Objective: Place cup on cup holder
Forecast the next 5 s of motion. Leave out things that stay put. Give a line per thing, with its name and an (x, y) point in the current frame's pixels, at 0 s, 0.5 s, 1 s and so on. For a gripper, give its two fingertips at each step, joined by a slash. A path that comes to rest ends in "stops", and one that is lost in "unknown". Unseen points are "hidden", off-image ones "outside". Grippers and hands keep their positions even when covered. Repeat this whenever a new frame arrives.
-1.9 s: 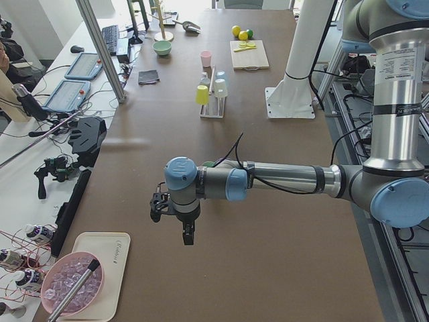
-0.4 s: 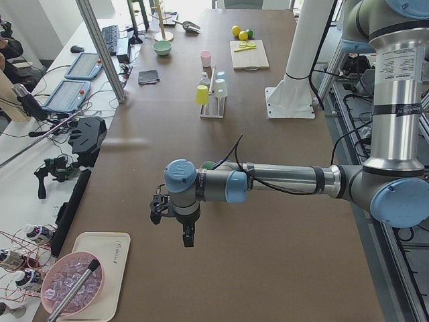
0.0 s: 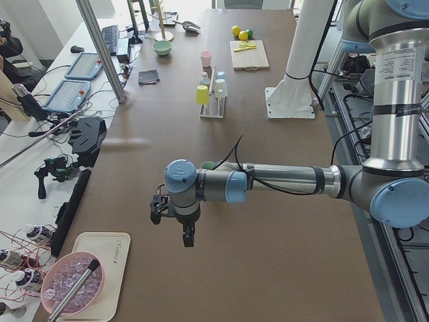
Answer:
robot's left gripper: (191, 243)/(192, 218) (191, 242)/(192, 218) (191, 243)/(192, 218) (191, 243)/(192, 219) (191, 244)/(192, 219) (191, 243)/(192, 219) (190, 242)/(191, 218) (181, 230)/(183, 206) (169, 197)/(171, 176) (170, 173)/(174, 156) (178, 171)/(183, 156)
robot's right gripper: outside (210, 0)/outside (205, 7)/(200, 1) (206, 20)/(199, 14) (210, 32)/(201, 26) (207, 41)/(197, 35) (206, 47)/(195, 42) (206, 52)/(195, 48) (207, 55)/(196, 52) (208, 57)/(197, 54) (209, 58)/(197, 56)

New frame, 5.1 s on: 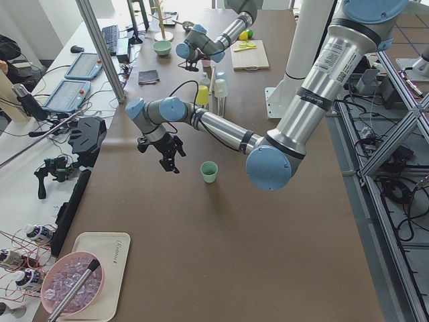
robot's left gripper: (178, 173)/(184, 157) (182, 177)/(188, 162) (188, 182)/(193, 167) (192, 182)/(195, 167) (195, 183)/(199, 168) (198, 184)/(200, 169) (200, 184)/(201, 170) (203, 183)/(204, 168) (206, 185)/(207, 170) stops

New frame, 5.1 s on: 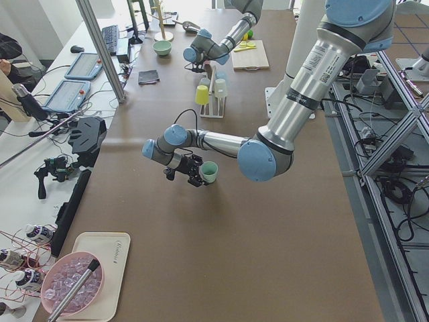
green cup: (209, 172) (210, 171) (210, 171) (205, 161) (198, 150) (189, 140) (175, 135) (169, 123) (178, 99) (186, 74) (197, 70)
pink cup: (206, 58) (206, 58) (207, 58) (205, 52) (202, 46) (200, 39) (197, 34) (195, 31) (193, 30) stops
robot's left gripper: (208, 184)/(209, 169) (209, 183)/(209, 168) (211, 182)/(211, 169) (215, 176)/(216, 165) (205, 163)/(209, 152) (183, 150)/(192, 142) (164, 145)/(174, 139) (153, 125)/(163, 120) (156, 90)/(167, 85) (174, 69)/(185, 65) (190, 61)/(200, 57)
robot's right gripper: (213, 58)/(201, 56) (213, 58)/(202, 56) (212, 58)/(203, 57) (211, 58)/(203, 56) (208, 52)/(200, 51) (206, 39)/(197, 38) (202, 34)/(193, 33) (200, 33)/(191, 31) (201, 34)/(192, 34) (198, 36)/(188, 36) (195, 35)/(184, 33)

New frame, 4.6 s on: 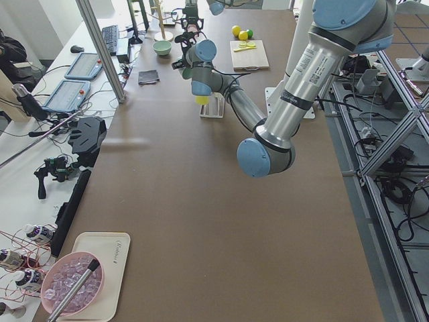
green cup: (188, 70) (198, 69) (209, 68) (216, 71) (219, 75) (219, 77) (219, 78) (219, 79) stops
pink cup: (192, 29) (191, 28) (191, 27) (193, 32) (197, 42) (196, 51) (197, 58) (200, 64) stops
robot's left gripper: (176, 67)/(187, 63) (192, 62)/(202, 57) (204, 63)/(213, 57) (210, 70)/(219, 64) (212, 74)/(221, 68) (212, 76)/(221, 70) (212, 77)/(220, 71) (211, 77)/(220, 72) stops
robot's right gripper: (198, 36)/(188, 36) (194, 34)/(184, 32) (192, 31)/(182, 28) (197, 37)/(187, 35) (199, 43)/(189, 41) (197, 52)/(186, 50) (197, 62)/(187, 60) (202, 68)/(192, 65) (203, 70)/(192, 67) stops

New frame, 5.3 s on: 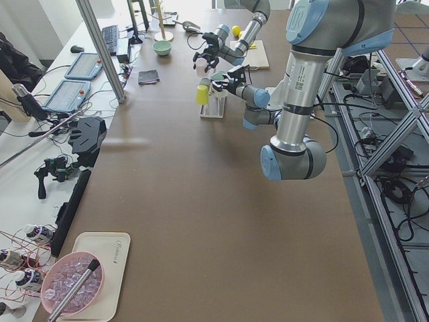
green cup: (219, 82) (220, 96) (221, 97) hidden hidden hidden hidden hidden (221, 97) stops
pink cup: (202, 67) (202, 67) (202, 67) hidden hidden hidden hidden hidden (202, 77) stops
robot's left gripper: (211, 80)/(220, 76) (210, 82)/(223, 76) (210, 82)/(223, 75) (206, 72)/(219, 66) (188, 70)/(203, 67) (176, 85)/(192, 81) (171, 114)/(185, 107) (167, 148)/(178, 139) (173, 190)/(180, 176) (184, 228)/(187, 206) (197, 250)/(196, 225)
robot's right gripper: (204, 72)/(194, 68) (204, 72)/(194, 68) (204, 72)/(194, 68) (206, 71)/(193, 68) (207, 70)/(193, 66) (206, 70)/(193, 66) (204, 70)/(191, 66) (205, 66)/(191, 62) (206, 59)/(193, 56) (208, 53)/(196, 51) (206, 47)/(195, 45)

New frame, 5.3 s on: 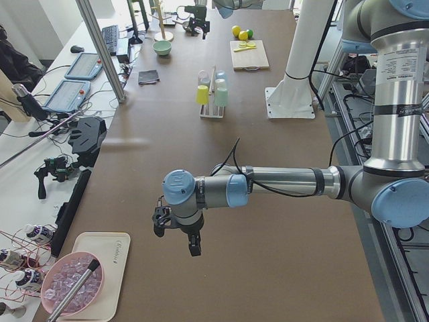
robot's left gripper: (198, 250)/(196, 226) (191, 252)/(192, 227) (182, 251)/(185, 226) (182, 243)/(185, 219) (185, 241)/(188, 217) stops
robot's right gripper: (203, 39)/(193, 36) (198, 22)/(192, 17) (205, 11)/(203, 5) (215, 4)/outside (216, 2)/outside stops

